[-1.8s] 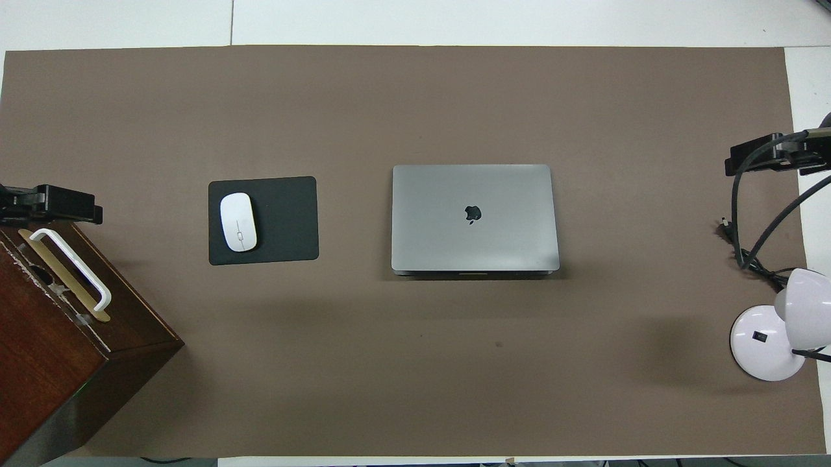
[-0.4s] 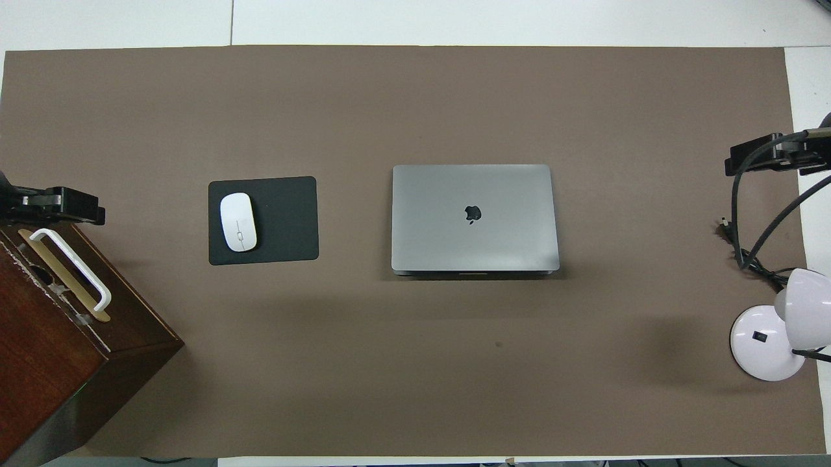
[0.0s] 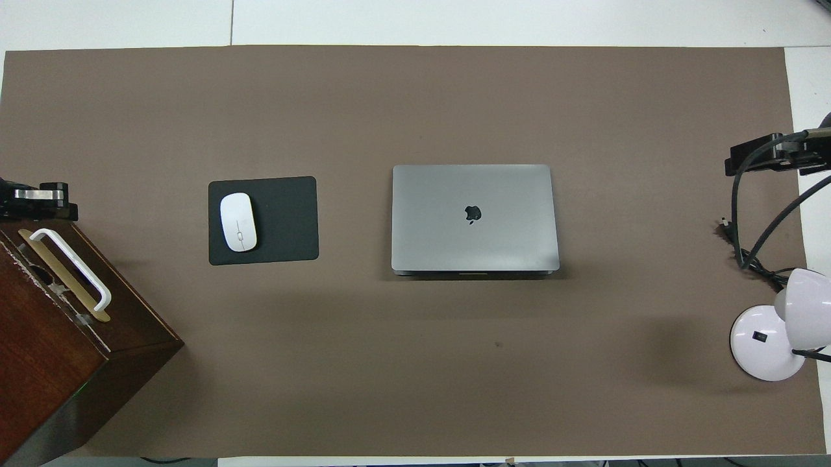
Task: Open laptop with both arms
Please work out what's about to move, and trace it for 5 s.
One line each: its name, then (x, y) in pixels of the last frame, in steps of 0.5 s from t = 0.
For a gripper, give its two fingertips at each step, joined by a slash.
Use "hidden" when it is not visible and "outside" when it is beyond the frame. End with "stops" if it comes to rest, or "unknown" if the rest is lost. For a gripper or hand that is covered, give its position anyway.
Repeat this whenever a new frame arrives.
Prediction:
robot's left gripper: (71, 212)/(67, 212) (75, 183)/(74, 183) (128, 185)/(128, 185) (215, 231)/(214, 231) (264, 250)/(264, 250) (312, 269)/(312, 269) (352, 275)/(352, 275) (378, 284)/(377, 284) (386, 280)/(386, 280) (392, 270)/(392, 270) (396, 264)/(396, 264)
robot's right gripper: (800, 166)/(730, 167) (793, 166)/(723, 168) (734, 164)/(666, 172) (707, 179)/(641, 188) (638, 226)/(578, 242) (595, 251)/(544, 282) (549, 269)/(512, 313) (522, 268)/(492, 311) (512, 265)/(484, 306) stops

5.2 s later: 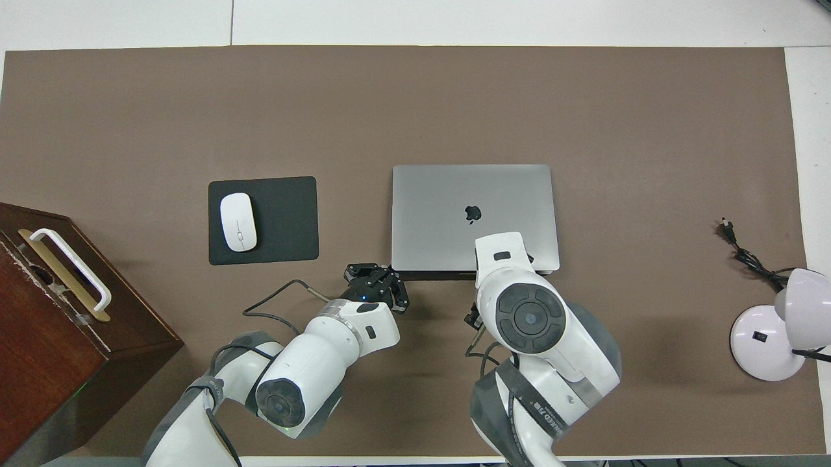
robot's right gripper: (507, 264)/(479, 303) (506, 263)/(479, 303) (502, 260)/(475, 298) (506, 251)/(478, 289) (504, 253)/(476, 290) (504, 242)/(476, 279) (504, 232)/(477, 270) (503, 229)/(478, 269) (506, 218)/(479, 259) (515, 185)/(485, 226) (524, 166)/(493, 208)

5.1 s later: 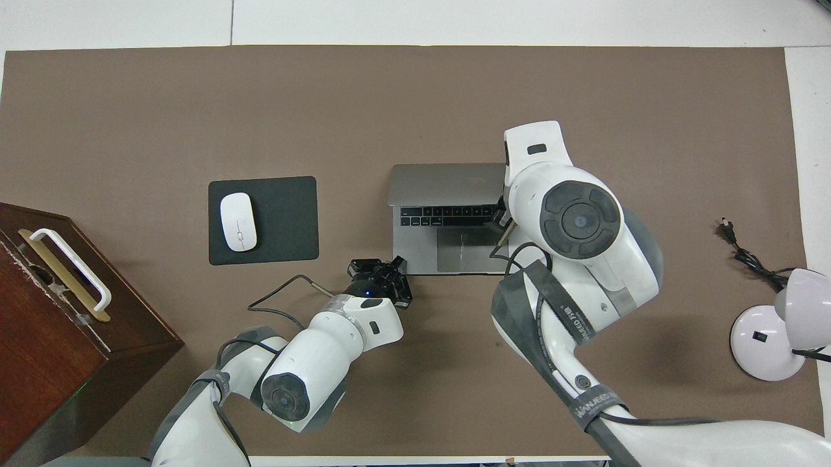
silver laptop: (475, 219) (474, 219) (474, 211) (475, 201) stops
robot's left gripper: (401, 258)/(400, 258) (401, 259)/(400, 258) (401, 259)/(400, 258) (401, 259)/(400, 258) (401, 259)/(400, 258) (401, 259)/(400, 258) (407, 246)/(406, 246) (398, 230)/(398, 230) (355, 231)/(354, 231) (291, 230)/(249, 223) (237, 250)/(177, 242)
robot's right gripper: (531, 157)/(500, 201) (557, 122)/(522, 167) (573, 104)/(537, 147) (573, 95)/(535, 139) (580, 90)/(541, 131) (595, 100)/(553, 144) (630, 142)/(581, 183) (676, 196)/(615, 224) (722, 233)/(657, 252) (747, 243)/(683, 255) (742, 226)/(675, 230)

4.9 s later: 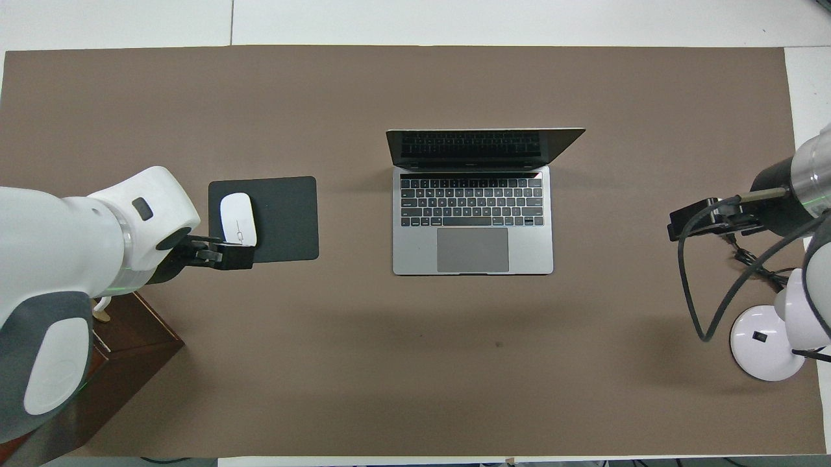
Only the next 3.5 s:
robot's left gripper: (248, 250)/(189, 241) (162, 231)/(101, 235) (92, 243)/(24, 251) (69, 242)/outside (75, 233)/(4, 243) (69, 226)/outside stops
robot's right gripper: (739, 227)/(673, 233) (743, 225)/(676, 227) (743, 223)/(676, 225) (738, 219)/(670, 217) (785, 215)/(715, 207) (784, 212)/(714, 205) (777, 201)/(707, 194) (776, 201)/(706, 194)

